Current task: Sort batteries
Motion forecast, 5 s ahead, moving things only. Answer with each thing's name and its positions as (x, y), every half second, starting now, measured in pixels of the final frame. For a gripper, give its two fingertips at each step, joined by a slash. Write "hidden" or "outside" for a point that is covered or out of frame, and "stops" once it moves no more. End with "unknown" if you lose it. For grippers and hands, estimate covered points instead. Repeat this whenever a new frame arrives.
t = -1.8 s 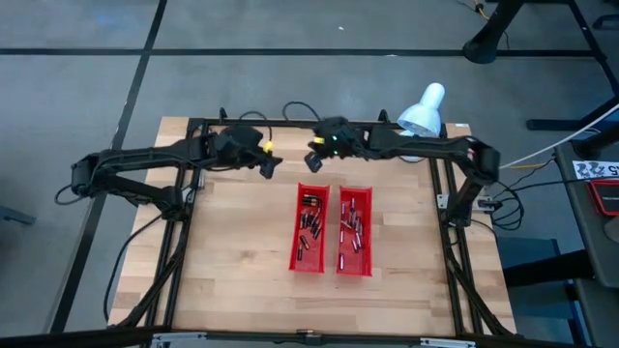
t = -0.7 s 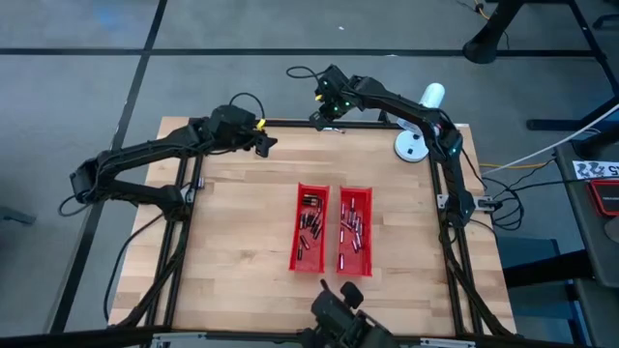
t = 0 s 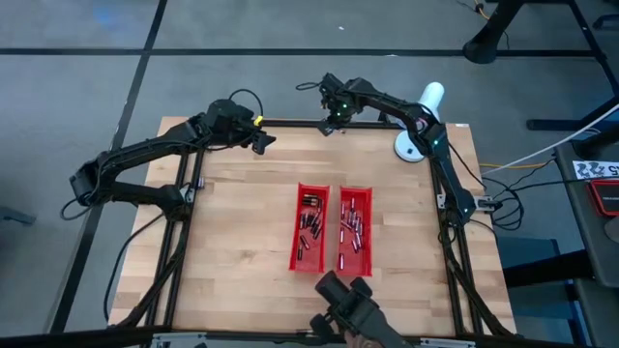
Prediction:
silver battery: (339, 130) (339, 130) (339, 130) (339, 130) hidden hidden hidden hidden (334, 149) (328, 153) (322, 161)
robot's left gripper: (267, 134)/(275, 139) (266, 136)/(275, 141) (266, 136)/(274, 141) (266, 136)/(274, 141) (266, 136)/(274, 141) (264, 138)/(273, 144) (264, 138)/(273, 144) (264, 139)/(273, 144) (264, 138)/(273, 144) (262, 141)/(271, 148) (285, 155)/(291, 164)
robot's right gripper: (335, 127)/(335, 127) (335, 129)/(342, 124) (337, 130)/(344, 124) (340, 130)/(347, 124) (337, 137)/(344, 131) (337, 135)/(344, 129) (337, 138)/(343, 132) (338, 140)/(338, 140) (335, 150)/(335, 150) (329, 147)/(329, 146) (322, 117)/(322, 117)

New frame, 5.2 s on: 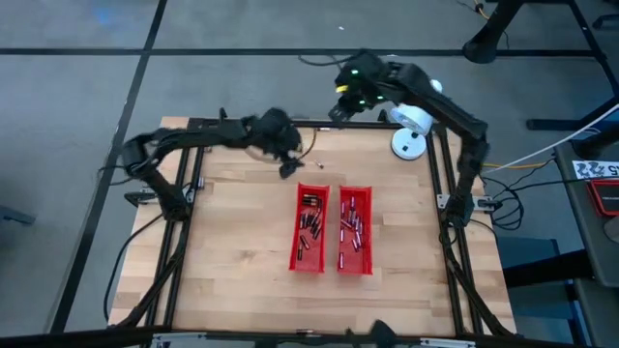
silver battery: (319, 164) (310, 174) hidden hidden hidden hidden hidden hidden hidden (347, 222) (346, 224)
robot's left gripper: (300, 153)/(303, 165) (300, 160)/(296, 170) (307, 179)/(302, 185) (297, 187)/(297, 188) (292, 174)/(292, 175) (291, 163)/(290, 164) (331, 164)/(331, 165) (353, 180)/(353, 181) (354, 199)/(354, 200) (354, 190)/(352, 196) (306, 156)/(309, 164)
robot's right gripper: (335, 107)/(335, 107) (371, 107)/(371, 107) (373, 115)/(373, 115) (373, 113)/(373, 112) (378, 109)/(379, 109) (380, 107)/(380, 107) (376, 98)/(376, 98) (374, 97)/(374, 97) (374, 99)/(374, 98) (374, 99)/(374, 98) (370, 94)/(370, 94)

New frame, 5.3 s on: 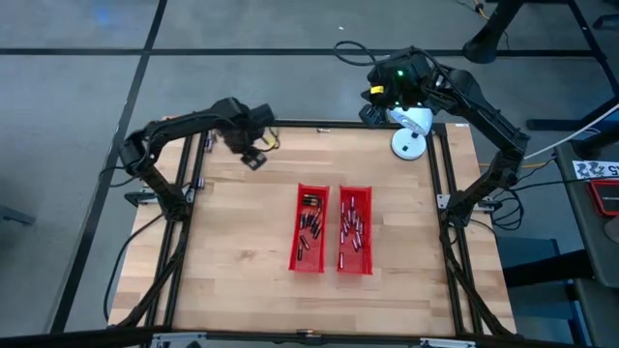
robot's left gripper: (242, 153)/(250, 160) (216, 171)/(220, 181) (201, 172)/(203, 188) (201, 175)/(203, 192) (201, 178)/(201, 195) (202, 178)/(202, 194) (203, 180)/(202, 191) (201, 181)/(201, 191) (205, 176)/(206, 186) (242, 173)/(245, 182) (289, 172)/(288, 183)
robot's right gripper: (363, 95)/(364, 94) (351, 99)/(352, 98) stops

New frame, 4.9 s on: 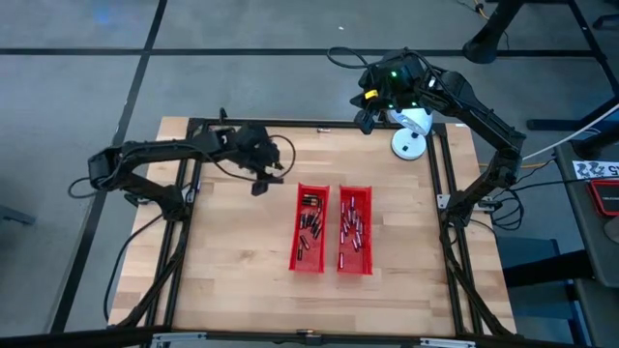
robot's left gripper: (282, 172)/(282, 182) (305, 174)/(304, 185) (322, 180)/(323, 191) (348, 188)/(349, 199) (347, 188)/(348, 199) (348, 187)/(345, 203) (267, 172)/(266, 187) (212, 181)/(209, 194) (201, 182)/(197, 195) (199, 181)/(196, 195) (196, 180)/(194, 193)
robot's right gripper: (352, 101)/(352, 101) (353, 104)/(353, 104) (355, 106)/(355, 106) (365, 98)/(366, 98) stops

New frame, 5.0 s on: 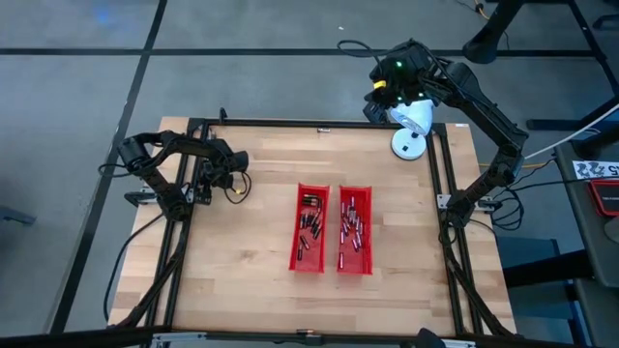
silver battery: hidden hidden hidden (225, 164) (225, 164) (226, 165) (228, 166) (232, 166) (269, 169) (315, 172) (336, 189)
robot's left gripper: (196, 180)/(194, 193) (210, 176)/(209, 189) (217, 167)/(227, 175) (220, 157)/(233, 162) (220, 162)/(229, 165) (225, 162)/(231, 164) (231, 166)/(232, 166) (233, 167)/(234, 167) (264, 162)/(265, 162) (315, 164)/(315, 164) (354, 194)/(354, 195)

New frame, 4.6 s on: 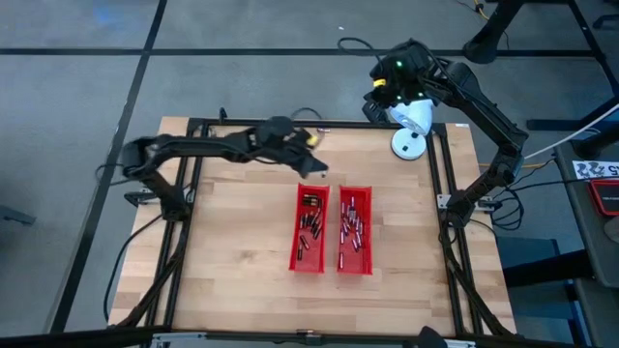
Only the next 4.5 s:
silver battery: (324, 173) (339, 193) (355, 213) (357, 225) stops
robot's left gripper: (325, 167)/(325, 168) (357, 200)/(357, 201) (362, 208)/(362, 209) (357, 202)/(358, 209) (339, 160)/(343, 167) (316, 128)/(321, 135) (321, 123)/(328, 134) (317, 126)/(324, 137) (320, 127)/(326, 137) (318, 131)/(324, 139)

